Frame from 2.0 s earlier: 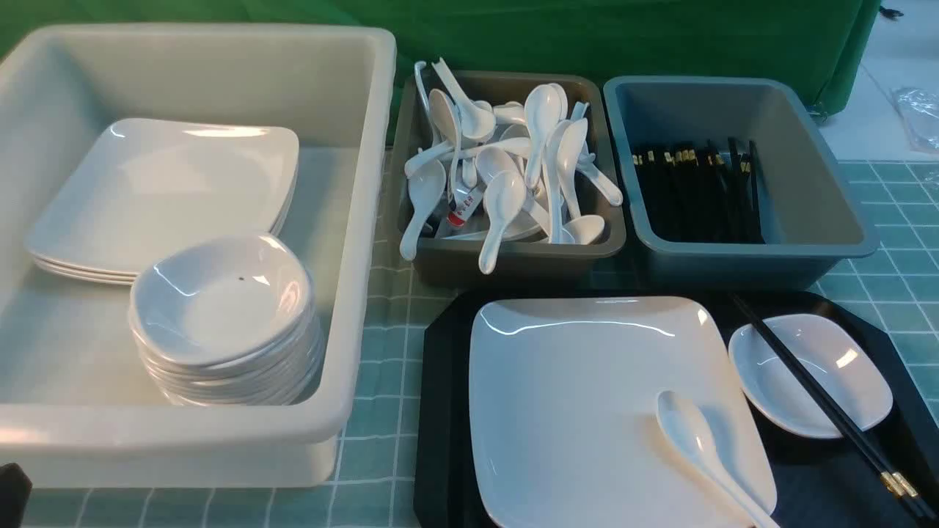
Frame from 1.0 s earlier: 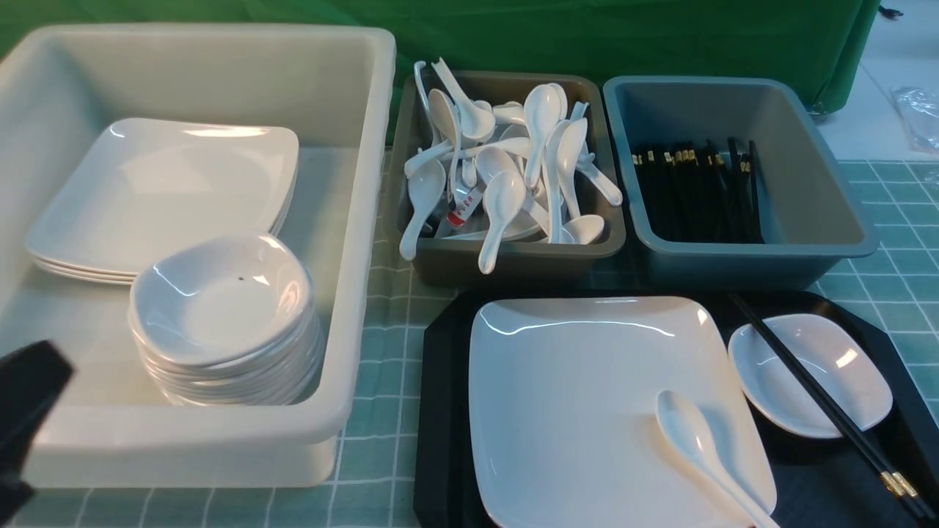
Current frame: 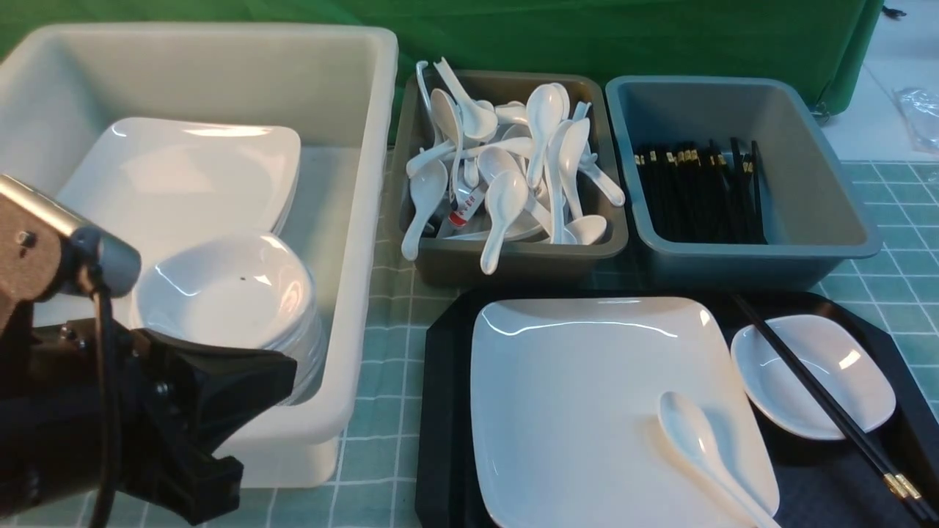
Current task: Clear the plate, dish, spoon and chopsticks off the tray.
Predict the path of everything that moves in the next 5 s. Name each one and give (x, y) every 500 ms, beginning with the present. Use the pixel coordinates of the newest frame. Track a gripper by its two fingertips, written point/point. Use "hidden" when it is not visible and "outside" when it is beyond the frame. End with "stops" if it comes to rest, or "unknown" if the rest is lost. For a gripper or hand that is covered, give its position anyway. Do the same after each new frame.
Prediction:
black chopsticks with gold bands: (836, 412) (836, 412) (836, 412) (836, 412) (835, 402) (813, 320) (732, 100) (723, 194) stops
robot's left gripper: (284, 373)/(285, 374) (294, 385)/(296, 387) (334, 485)/(335, 487) (330, 470)/(331, 472) (329, 466)/(331, 469) (321, 402)/(322, 404) (314, 347)/(316, 349) (310, 362)/(311, 364) (293, 406)/(295, 409) (295, 419)/(296, 421) (295, 420)/(296, 422)
robot's right gripper: outside (875, 378)/(901, 370) (783, 335)/(819, 323) (793, 360)/(831, 352) (795, 385)/(809, 381) (760, 264)/(771, 259) (730, 41)/(741, 42) (745, 80)/(782, 77) (739, 343)/(765, 329) (695, 469)/(743, 441) (680, 448)/(710, 431)

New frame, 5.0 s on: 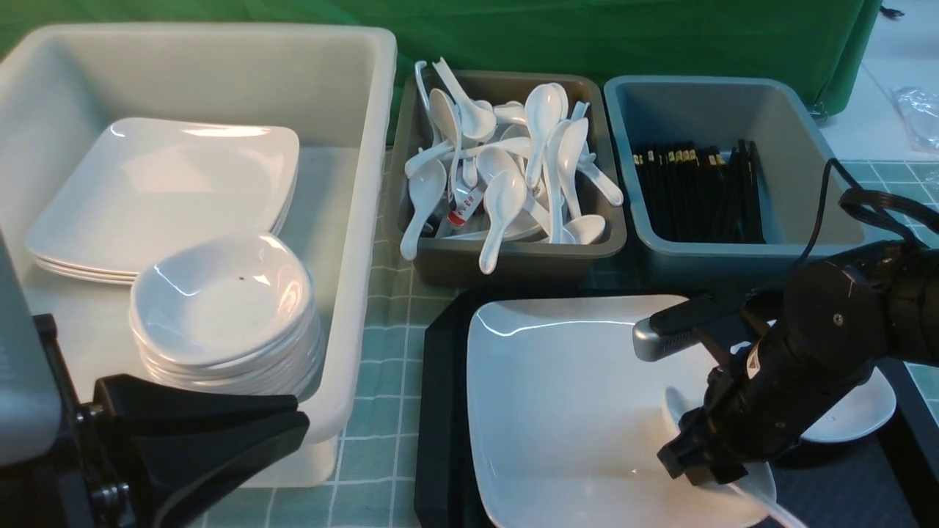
white soup spoon: (725, 462) (720, 406) (575, 66) (511, 145) (507, 156) (504, 162) (503, 163) (503, 163) hidden hidden (503, 163)
small white dish: (813, 378) (813, 378) (813, 378) (813, 378) (813, 378) (813, 378) (816, 376) (858, 344) (511, 181) (262, 187) (223, 277)
robot's left gripper: (295, 420)/(296, 422) (294, 416)/(296, 419) (290, 398)/(291, 400) (289, 398)/(290, 400) (294, 412)/(295, 415) (296, 415)/(298, 418) (296, 417)/(298, 419) (295, 422)/(296, 425) (70, 423)/(72, 424) outside outside
robot's right gripper: (680, 448)/(710, 431) (663, 388)/(690, 372) (547, 11)/(578, 9) (589, 24)/(627, 14) (838, 319)/(850, 308) (773, 428)/(797, 375) (762, 431)/(778, 392) (800, 362)/(804, 356) (515, 147)/(521, 138) (197, 236)/(200, 226) (184, 297)/(187, 280)

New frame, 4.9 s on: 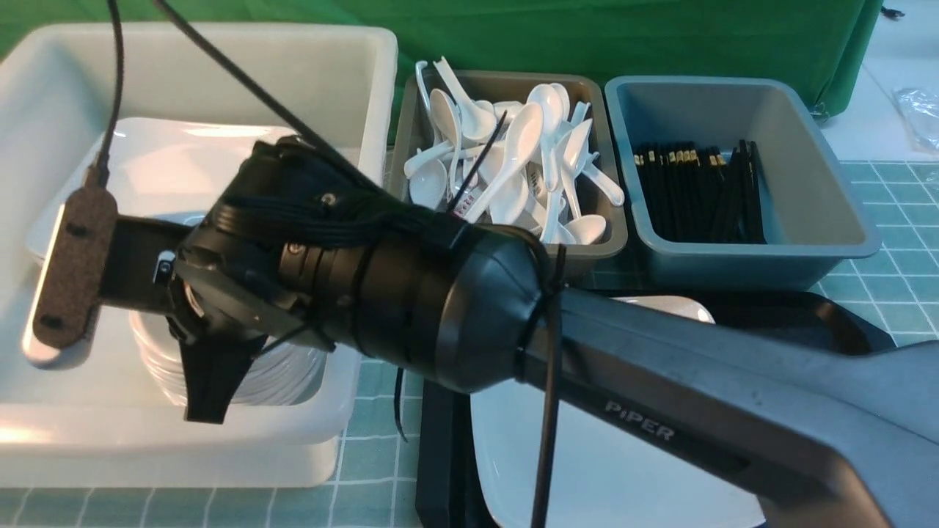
small white dish: (225, 273) (217, 292) stops
white square plate: (616, 415) (616, 415) (616, 415) (616, 415) (616, 415) (616, 415) (616, 415) (617, 411) (622, 423) (655, 366) (452, 141)
robot's left gripper: outside outside outside (262, 493)/(263, 495) (417, 490)/(417, 492) (506, 522)/outside (526, 492)/outside (521, 493)/(511, 520) (570, 511)/(568, 517) (577, 469)/(576, 474) (379, 159)/(381, 166)
robot's right gripper: (186, 292)/(188, 282) (210, 346)/(222, 274) (292, 240)/(311, 189) (507, 212)/(512, 205) (801, 362)/(809, 353) outside outside outside outside outside outside

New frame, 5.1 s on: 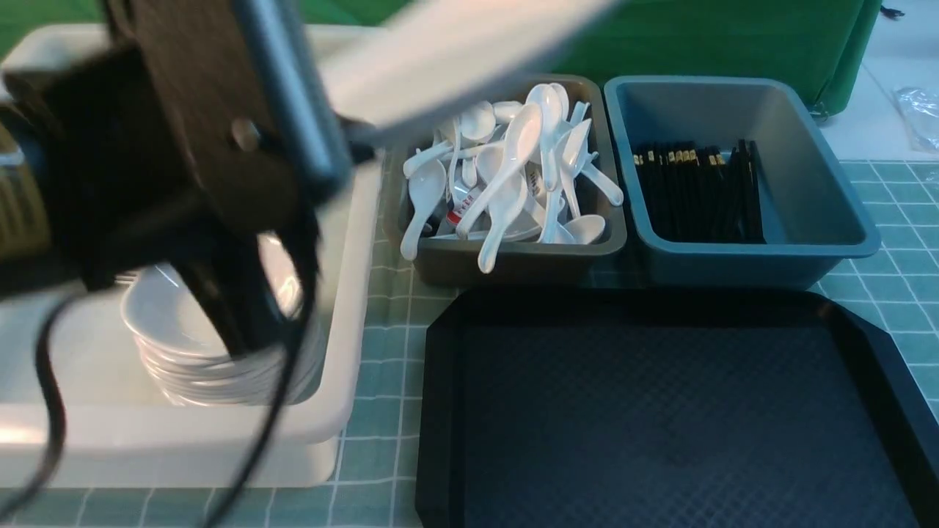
white square plate: (379, 76) (117, 158) (141, 176) (148, 183) (157, 189) stops
robot's left gripper: (285, 106)/(288, 112) (139, 180)/(141, 184) (179, 199)/(181, 202) (183, 197)/(195, 223) (176, 194)/(201, 239) (155, 164)/(189, 210) (71, 132)/(75, 133) (60, 344)/(62, 345) (85, 376)/(87, 377) stops
robot's right gripper: outside (878, 226)/(881, 222) (856, 285)/(858, 280) (840, 349)/(842, 344) (839, 372)/(841, 367) (839, 374)/(842, 368) (846, 349)/(851, 339) (846, 347)/(852, 335) (842, 337)/(851, 317) outside outside

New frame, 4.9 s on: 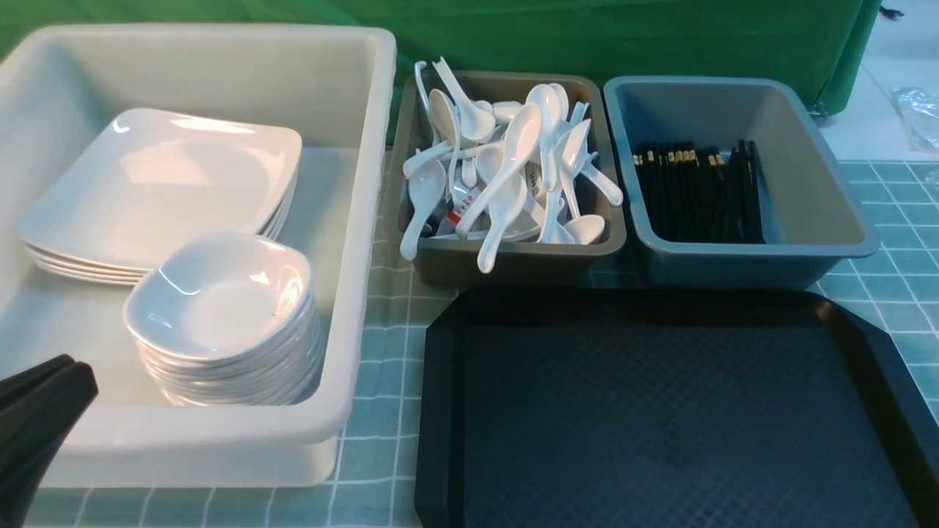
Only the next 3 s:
robot's left gripper: (82, 377)/(84, 378) (81, 377)/(83, 378) (70, 373)/(72, 374) (11, 445)/(13, 445) (49, 496)/(50, 496) stops

